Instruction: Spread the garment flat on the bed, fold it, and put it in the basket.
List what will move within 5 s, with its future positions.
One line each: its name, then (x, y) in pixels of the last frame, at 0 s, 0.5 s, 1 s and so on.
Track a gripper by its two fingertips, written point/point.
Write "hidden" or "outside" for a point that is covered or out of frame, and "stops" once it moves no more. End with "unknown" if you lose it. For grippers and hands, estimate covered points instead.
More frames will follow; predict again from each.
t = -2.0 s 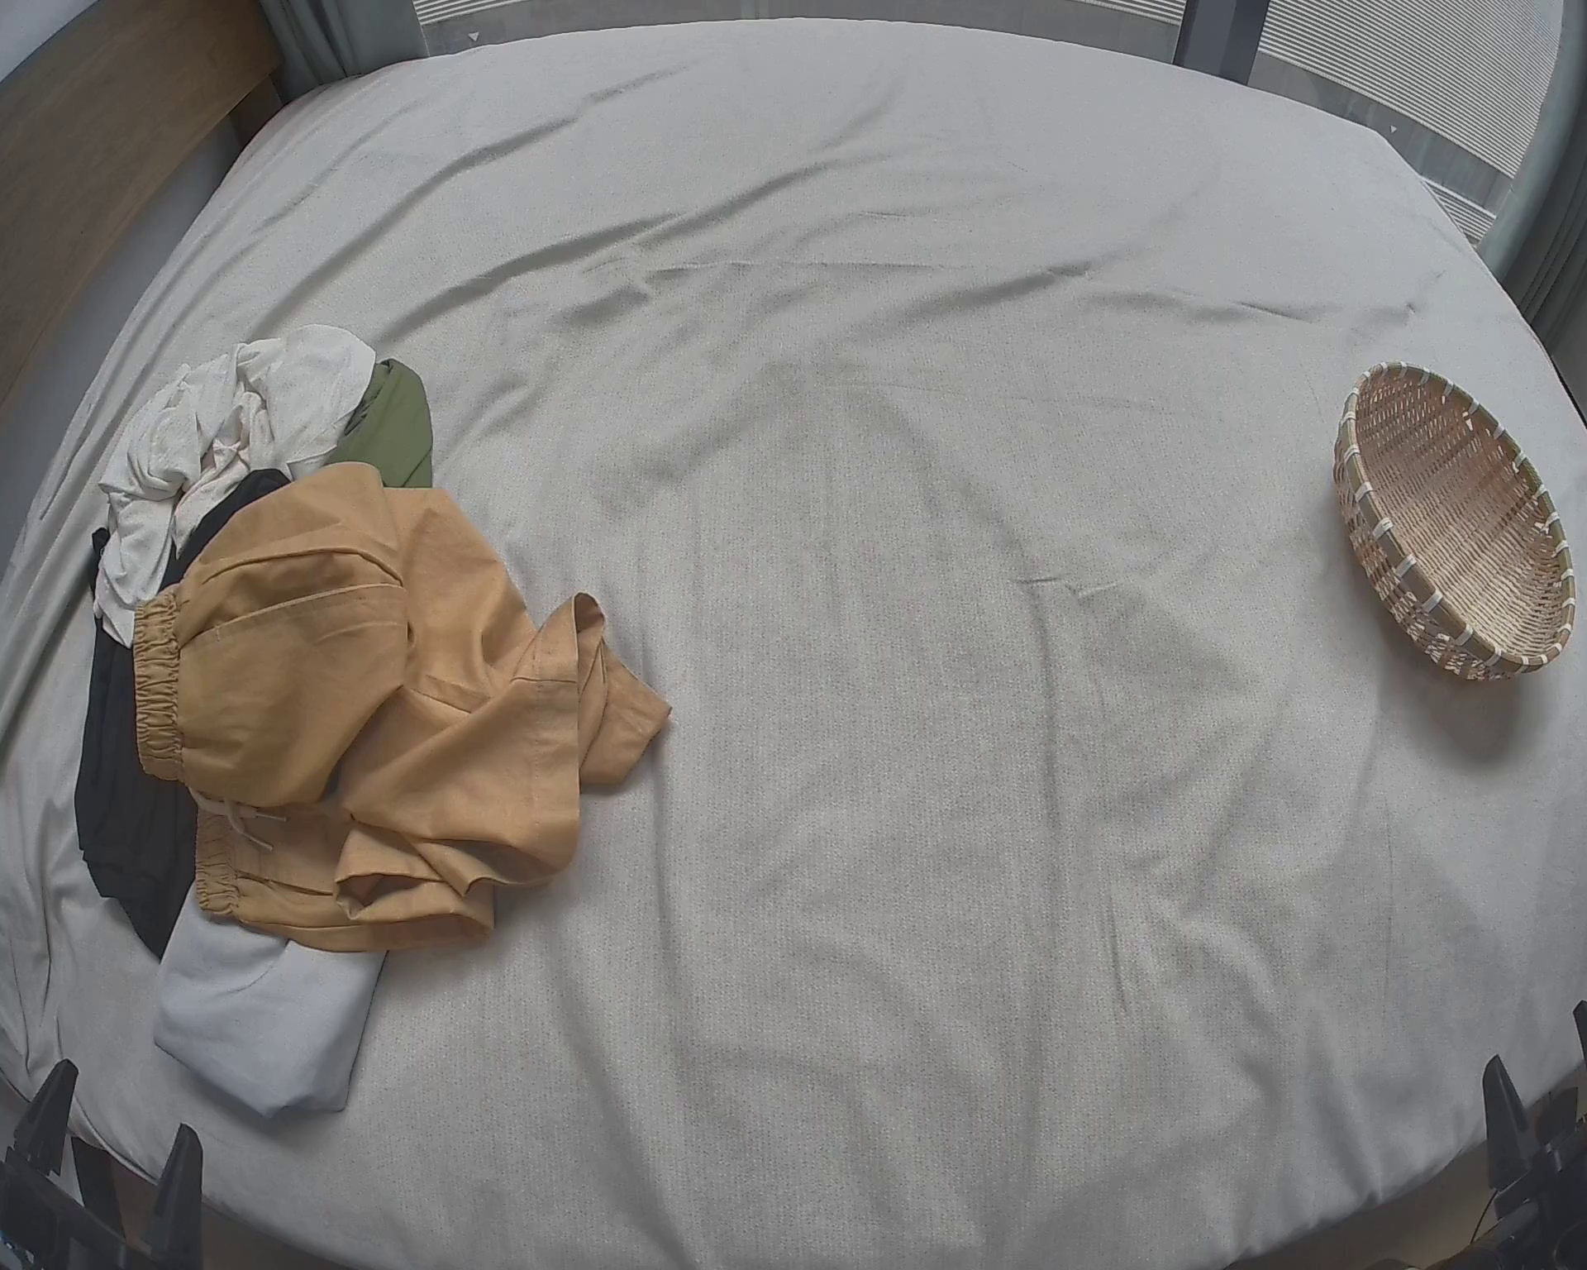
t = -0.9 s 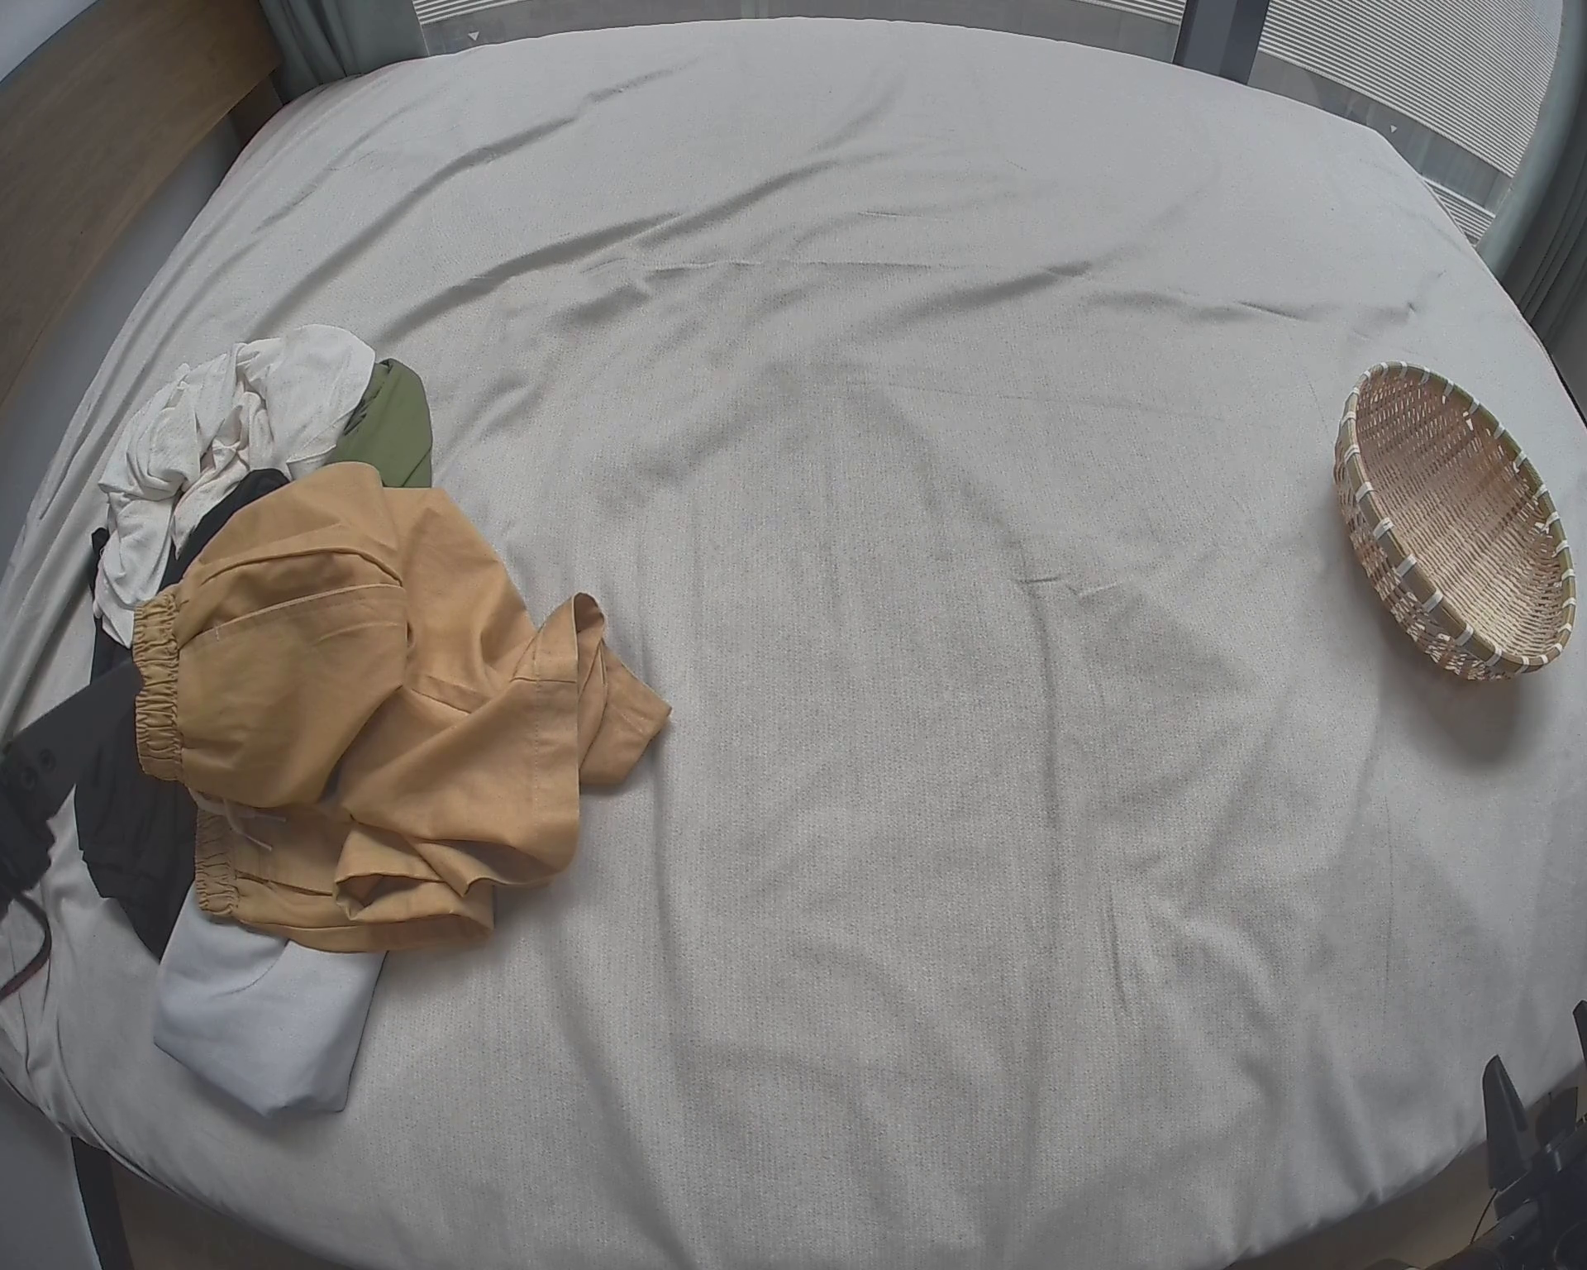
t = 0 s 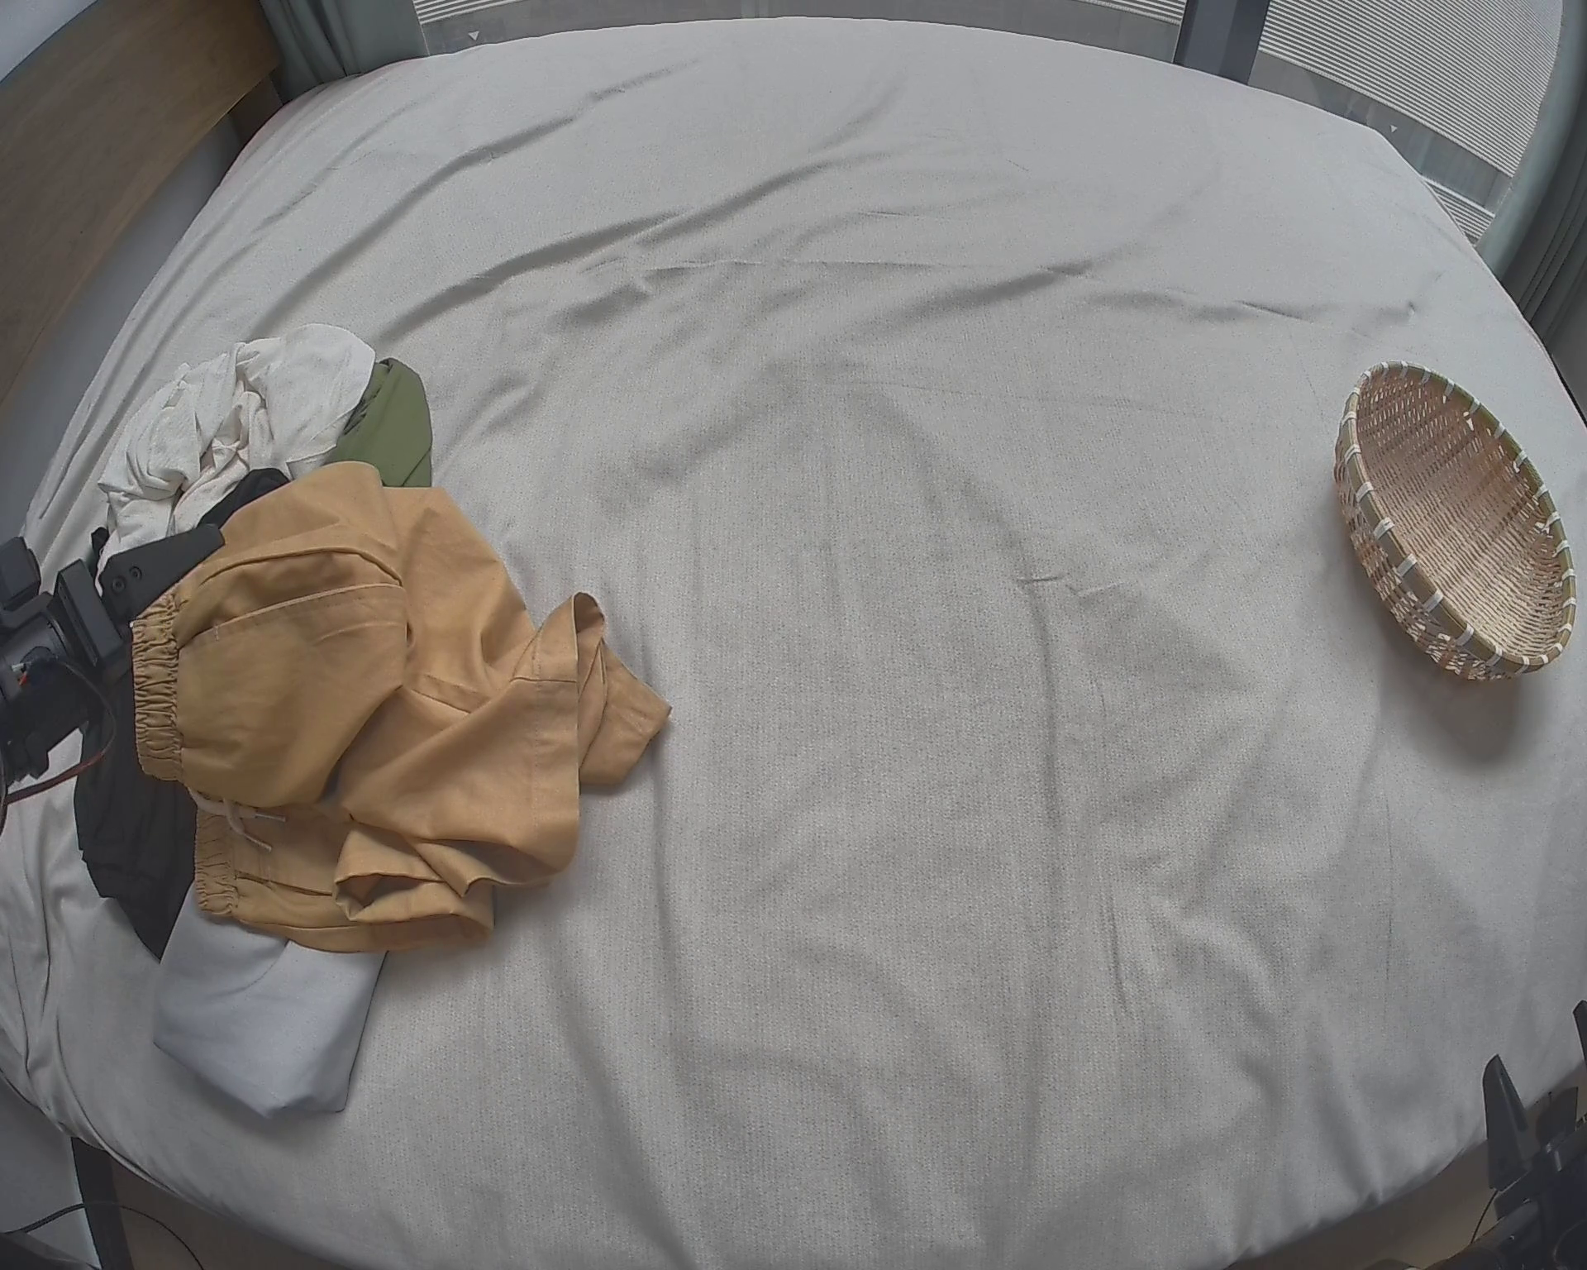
tan drawstring shorts: (384, 712) (384, 712) (395, 709) (424, 679) (521, 537) (670, 447) (591, 426) (618, 435) (658, 447) (672, 447) (693, 438)
robot's left gripper: (173, 608)/(214, 529) (195, 609)/(234, 530) (231, 599)/(234, 594) (346, 538)/(349, 534) (576, 93)/(581, 81) outside stops
robot's right gripper: (1503, 1052)/(1585, 1000) (1503, 1051)/(1585, 1000) (1503, 1052)/(1585, 1000) (1503, 1051)/(1585, 1000) (1503, 1052)/(1585, 1000) (1503, 1051)/(1585, 1000) (1503, 1051)/(1585, 999) (1563, 998)/outside (1529, 927)/(1582, 868) (1355, 669)/(1374, 718) (1053, 640)/(1096, 734)

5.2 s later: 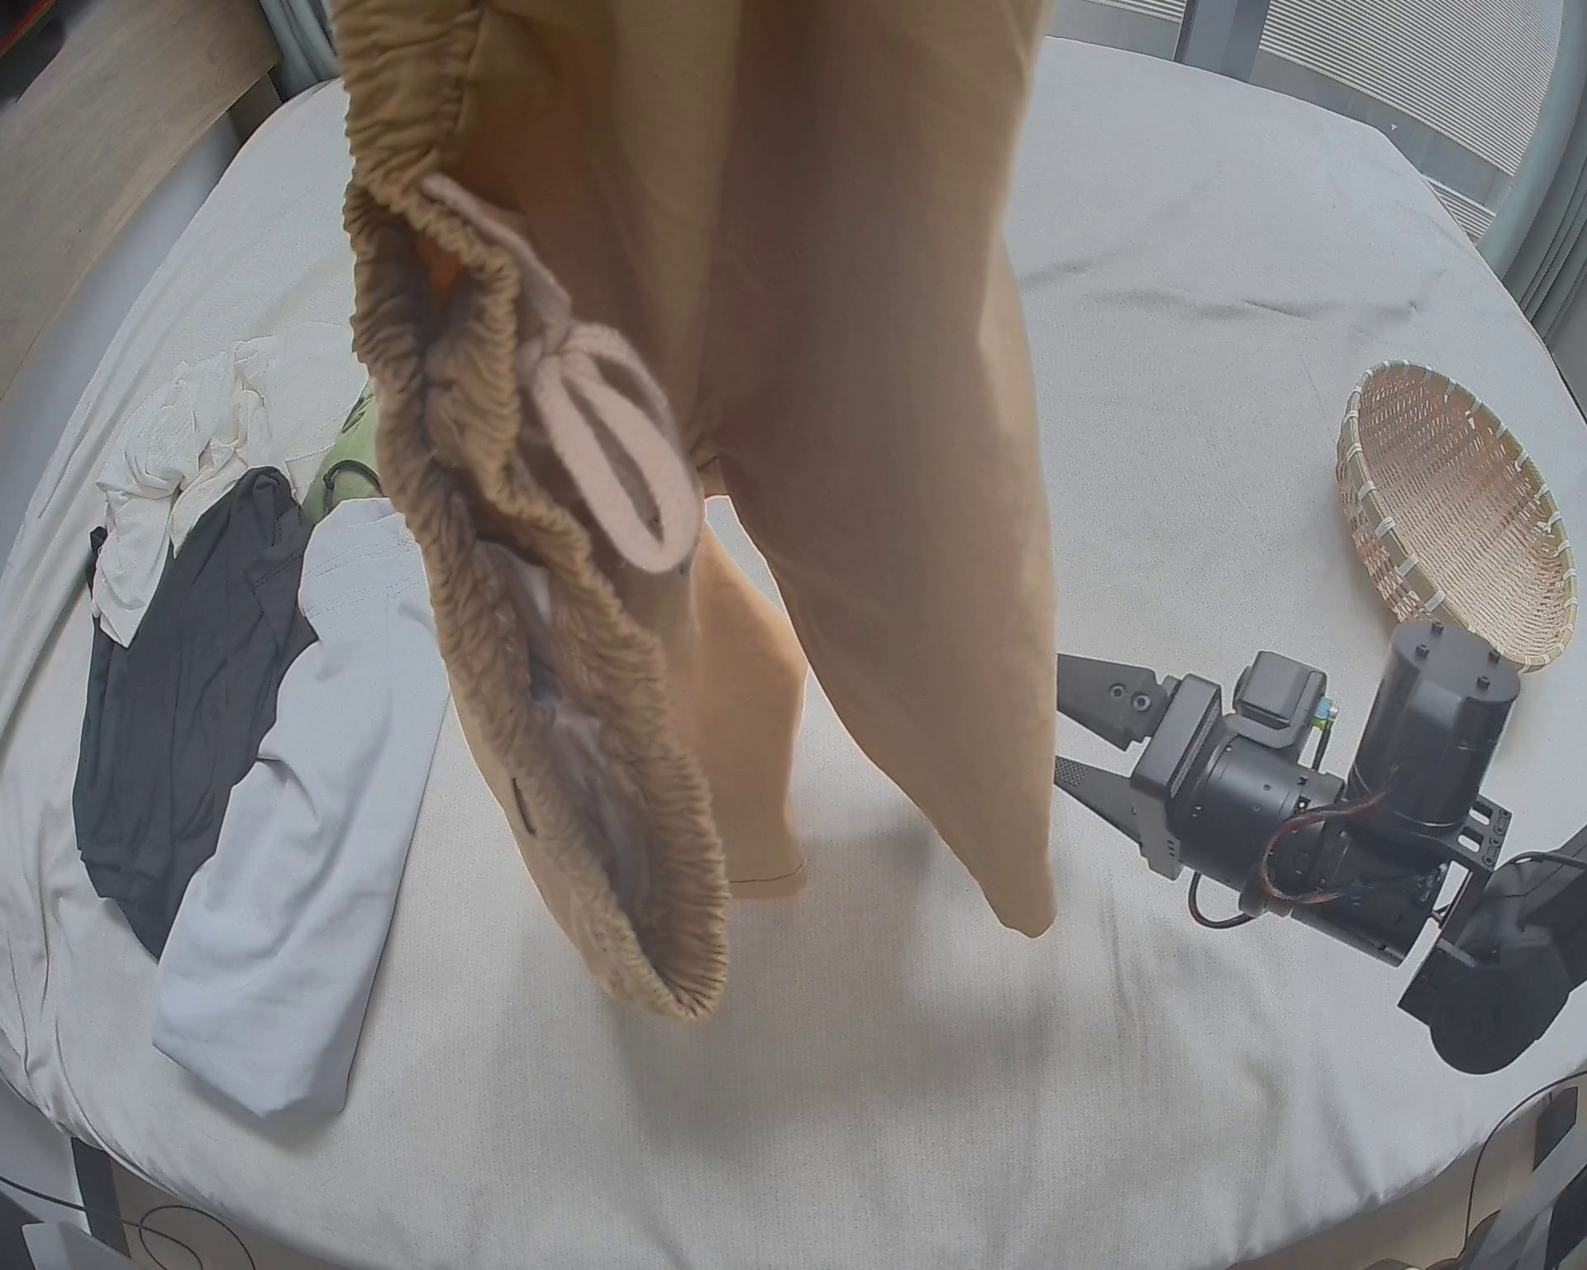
tan drawstring shorts: (702, 434) (692, 431) (680, 425) (674, 422) (673, 422) (672, 422) (653, 429) (643, 432) (641, 436) (632, 447) (682, 595)
robot's left gripper: outside outside outside outside outside outside outside outside outside outside (434, 345)/(437, 330)
robot's right gripper: (998, 648)/(1044, 748) (973, 651)/(981, 679) (1042, 670)/(1042, 677) (986, 726)/(1025, 838) (961, 755)/(972, 833) (1036, 723)/(1035, 730) (1014, 751)/(1028, 848) (887, 794)/(916, 897) (920, 828)/(920, 835) (1119, 681)/(1117, 689) (1258, 772)/(1258, 777)

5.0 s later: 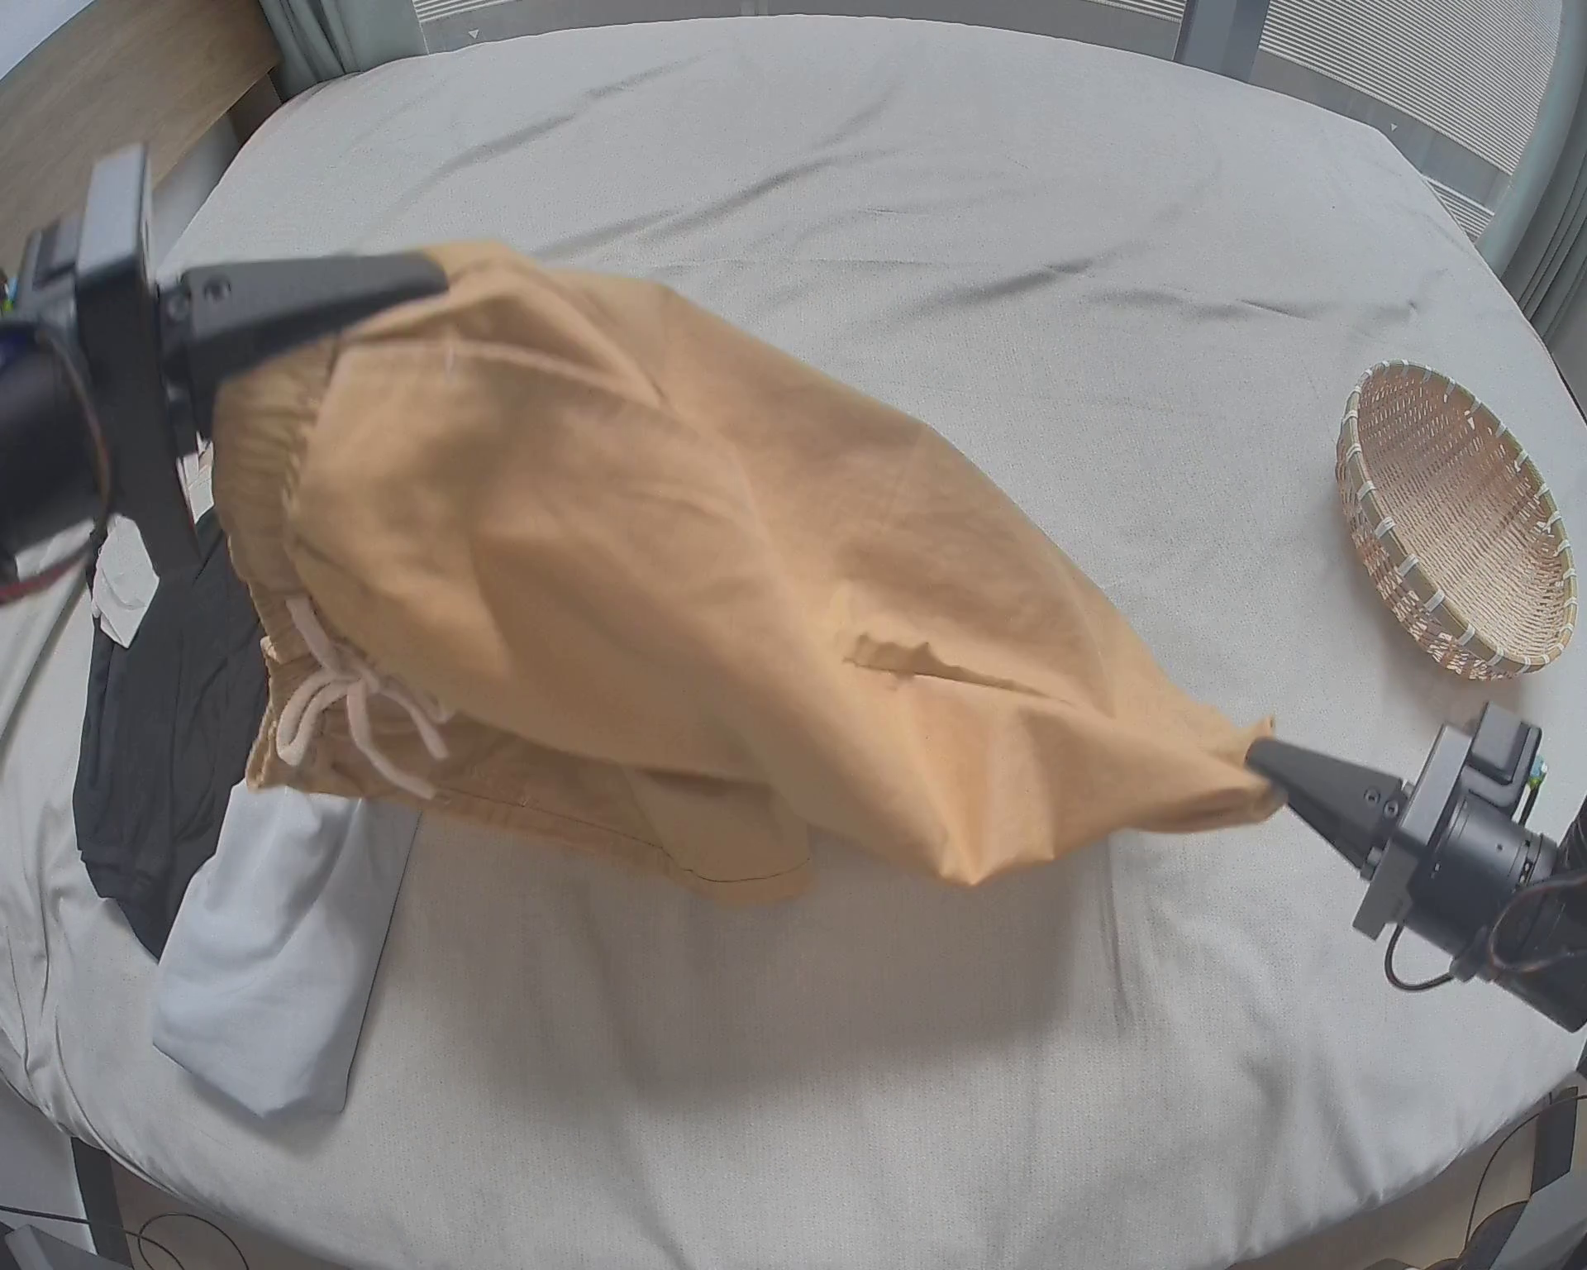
tan drawstring shorts: (682, 595) (724, 712) (724, 719) (724, 722) (729, 720) (725, 722) (719, 721) (720, 719) (721, 717) (732, 659) (728, 581)
robot's left gripper: (434, 345)/(437, 330) (420, 539)/(423, 529) (407, 550)/(409, 540) (400, 558)/(403, 548) (401, 566)/(403, 556) (400, 559)/(402, 549) (398, 554)/(400, 544) (390, 554)/(392, 543) (388, 553)/(390, 543) (369, 438)/(368, 427) (273, 372)/(265, 362)
robot's right gripper: (1258, 772)/(1258, 777) (1158, 974)/(1191, 1009) (1111, 856)/(1162, 907) (1075, 792)/(1136, 844) (1105, 753)/(1153, 809) (1054, 760)/(1103, 815) (1000, 822)/(1059, 860) (1014, 818)/(1070, 842) (1063, 827)/(1066, 828) (1179, 682)/(1180, 684) (1357, 530)/(1356, 534)

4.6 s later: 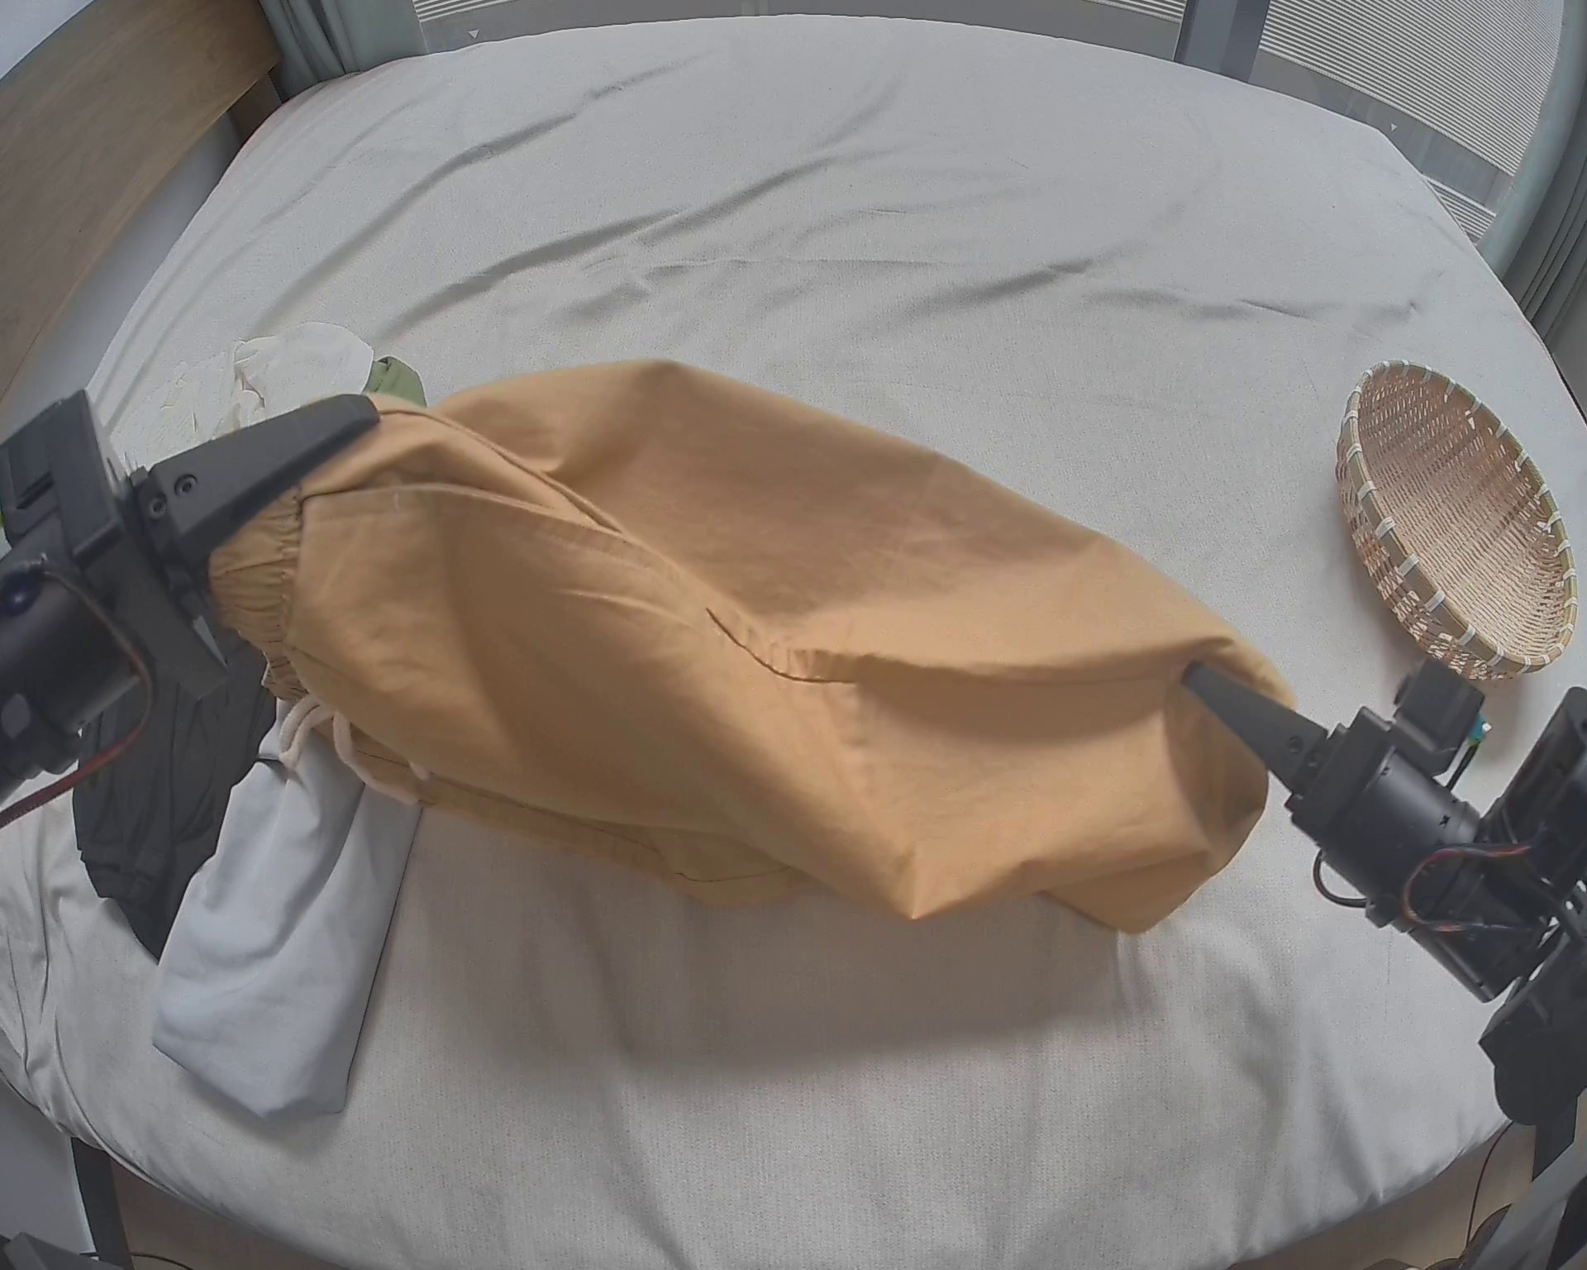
tan drawstring shorts: (734, 645) (727, 565) (724, 474) (736, 404) (761, 428) (789, 502) (806, 533) (808, 521) (812, 533) (766, 583) (756, 610)
robot's left gripper: (361, 404)/(360, 393) (251, 340)/(242, 330) (182, 108)/(174, 95) (170, 33)/(162, 21) (132, 50)/(124, 37) (129, 240)/(118, 226) (182, 285)/(175, 274) (361, 126)/(361, 115) (520, 118)/(522, 110) (480, 194)/(508, 100) (444, 347)/(492, 245)
robot's right gripper: (1217, 649)/(1218, 652) (1386, 494)/(1385, 498) (1510, 361)/(1508, 366) outside outside outside (1576, 276)/(1574, 282) (1415, 265)/(1415, 271) (1290, 244)/(1291, 249) (1236, 191)/(1267, 260) (1237, 340)/(1272, 415)

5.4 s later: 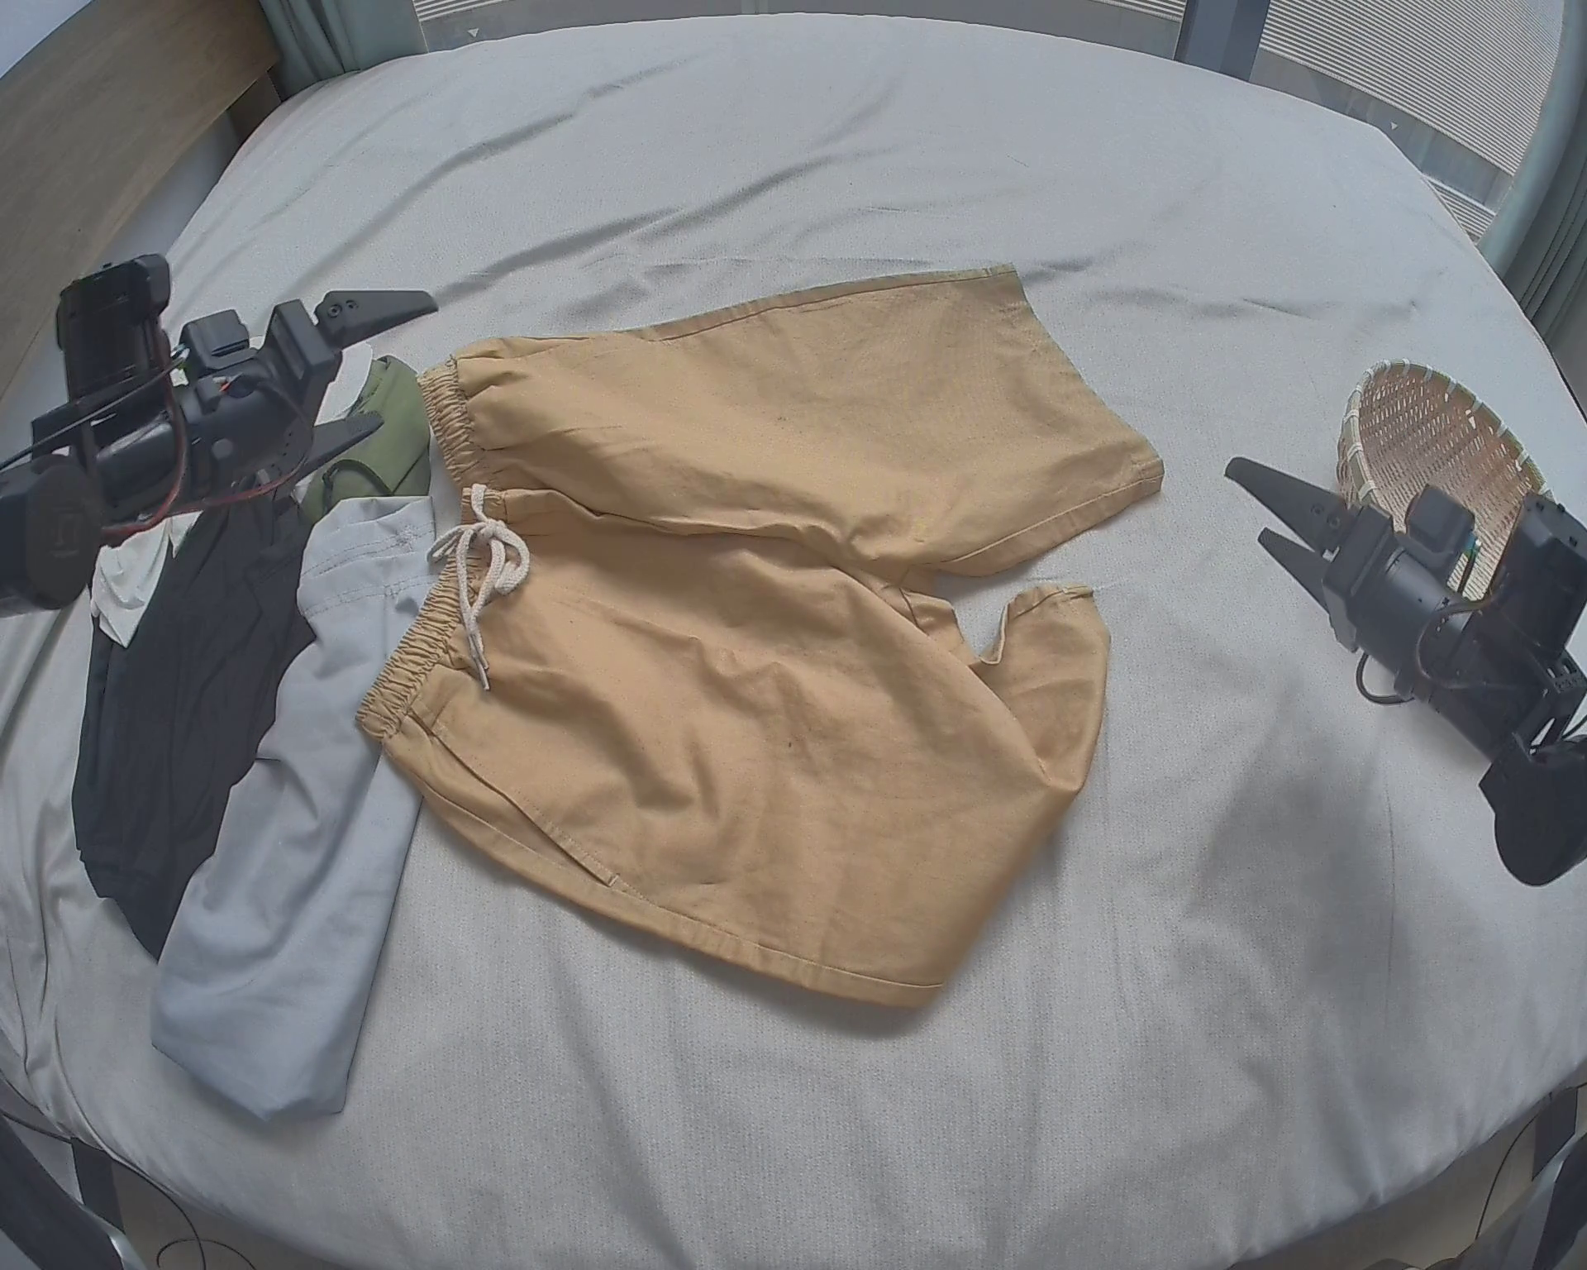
tan drawstring shorts: (759, 625) (759, 625) (759, 625) (767, 621) (782, 613) (789, 604) (765, 580) (753, 553) stops
robot's left gripper: (369, 428)/(418, 319) (276, 604)/(272, 484) (251, 669)/(211, 559) (253, 703)/(211, 603) (252, 711)/(210, 613) (253, 709)/(209, 604) (256, 707)/(212, 603) (267, 721)/(227, 617) (267, 729)/(228, 627) (266, 741)/(225, 641) (260, 750)/(215, 653)
robot's right gripper: (1233, 468)/(1264, 534) (1121, 556)/(1168, 605) (1039, 553)/(1095, 592) (1075, 579)/(1078, 581) (1178, 557)/(1181, 560) (1177, 457)/(1181, 461) (1071, 354)/(1075, 357) (1006, 365)/(1023, 378) (1039, 326)/(1108, 393) (1125, 526)/(1183, 575) (1060, 536)/(1120, 575)

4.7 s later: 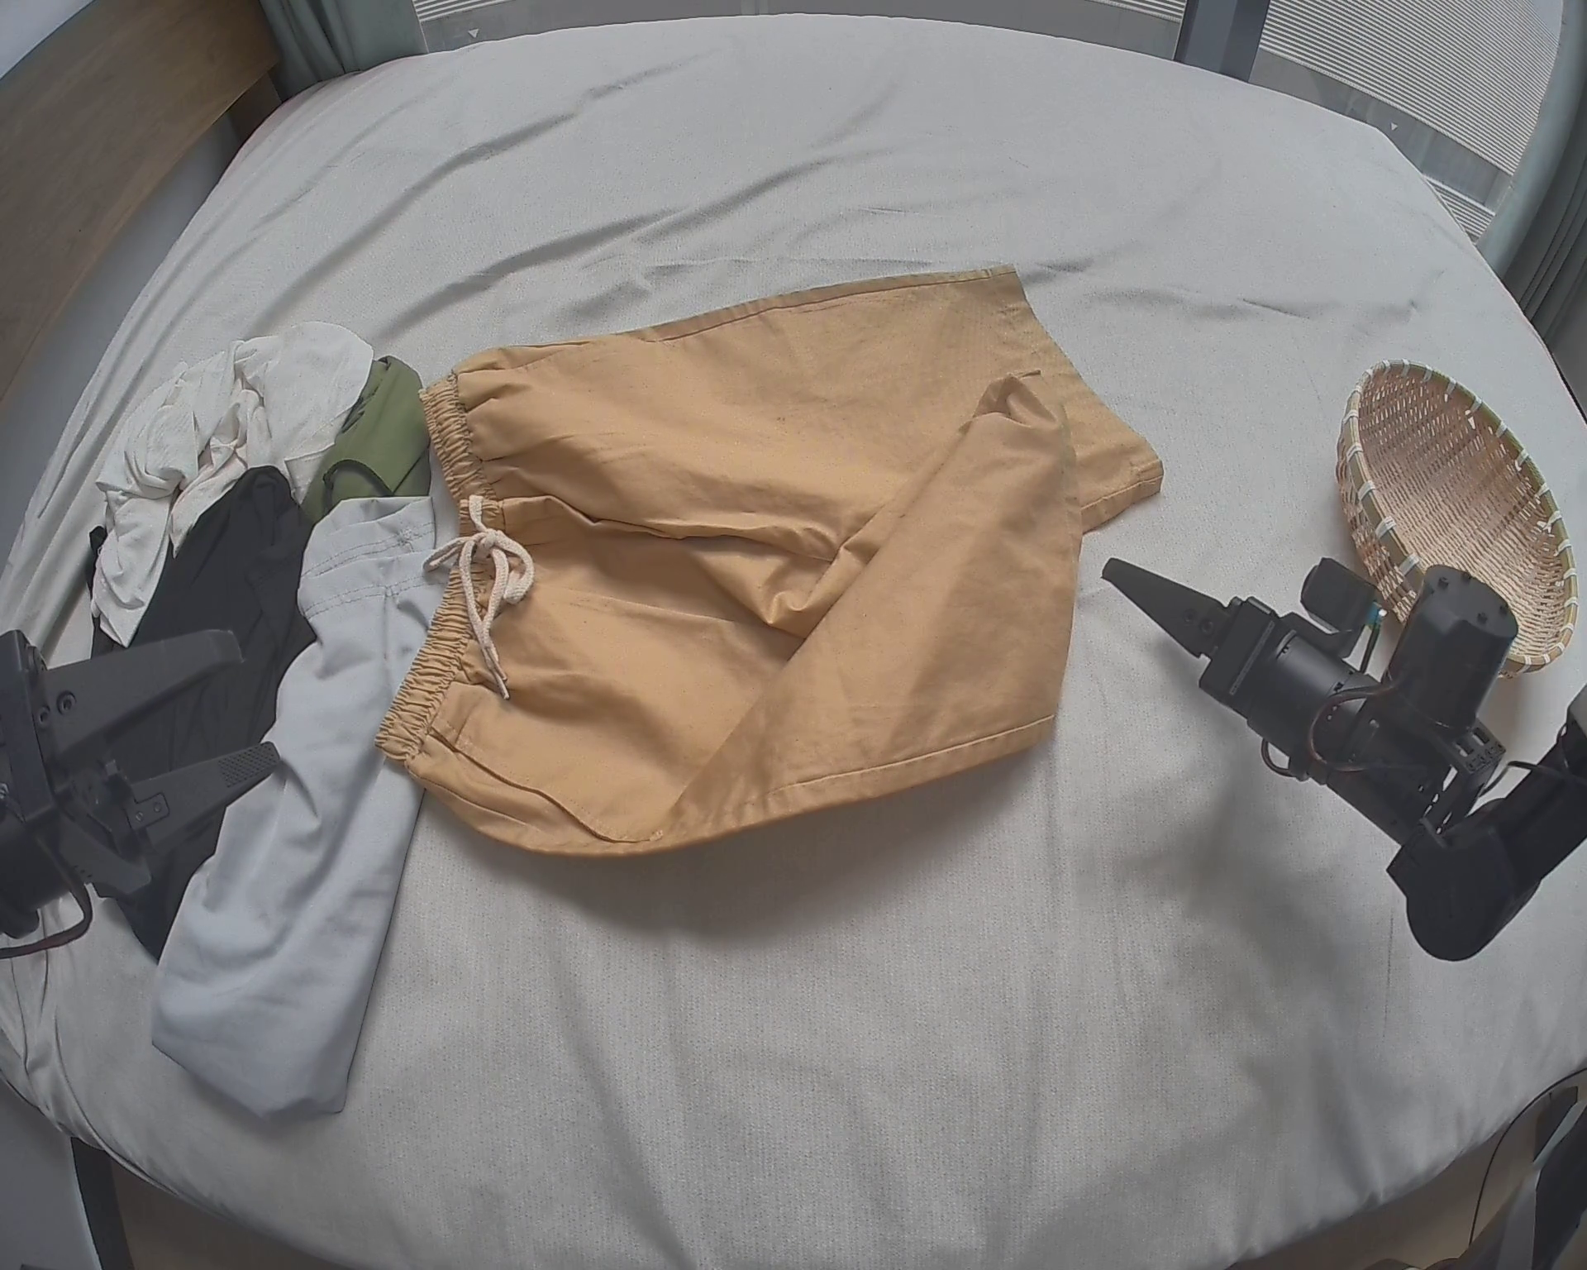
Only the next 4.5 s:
tan drawstring shorts: (756, 558) (756, 558) (759, 561) (771, 570) (776, 578) (776, 578) (775, 579) (778, 582) (788, 586) (798, 590)
robot's left gripper: (263, 746)/(221, 648) (261, 754)/(216, 658) (263, 763)/(217, 669) (258, 761)/(211, 667) (261, 775)/(215, 682) (257, 790)/(210, 705) (256, 797)/(211, 715) (269, 805)/(248, 714) (304, 856)/(312, 793) (345, 830)/(383, 773)
robot's right gripper: (1110, 557)/(1166, 598) (1023, 522)/(1083, 560) (1016, 528)/(1073, 570) (1142, 452)/(1163, 526) (1251, 516)/(1269, 595) (1152, 708)/(1200, 753) (1078, 759)/(1125, 789) (1110, 790)/(1113, 792) (1201, 804)/(1204, 807) (1209, 807)/(1212, 809)

